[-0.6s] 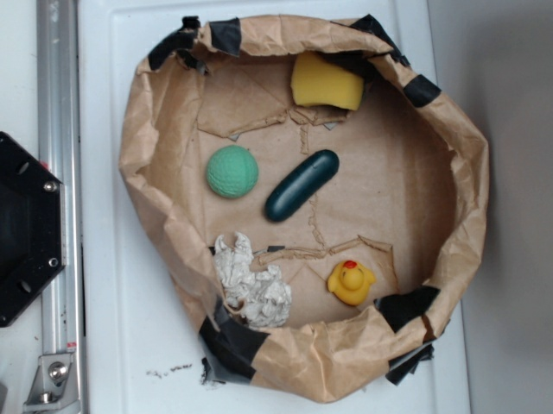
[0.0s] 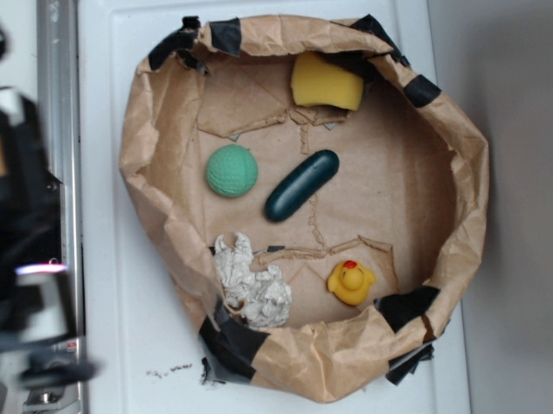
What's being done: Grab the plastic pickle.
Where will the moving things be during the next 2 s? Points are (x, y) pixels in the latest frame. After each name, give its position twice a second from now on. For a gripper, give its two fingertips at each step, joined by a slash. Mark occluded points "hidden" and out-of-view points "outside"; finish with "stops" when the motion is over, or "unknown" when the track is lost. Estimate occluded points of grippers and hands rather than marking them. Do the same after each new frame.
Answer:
dark green plastic pickle: (301, 185) (300, 185) (300, 186) (299, 184) (297, 173)
black robot gripper: outside outside outside (305, 203)/(291, 170) (301, 192)/(289, 158)

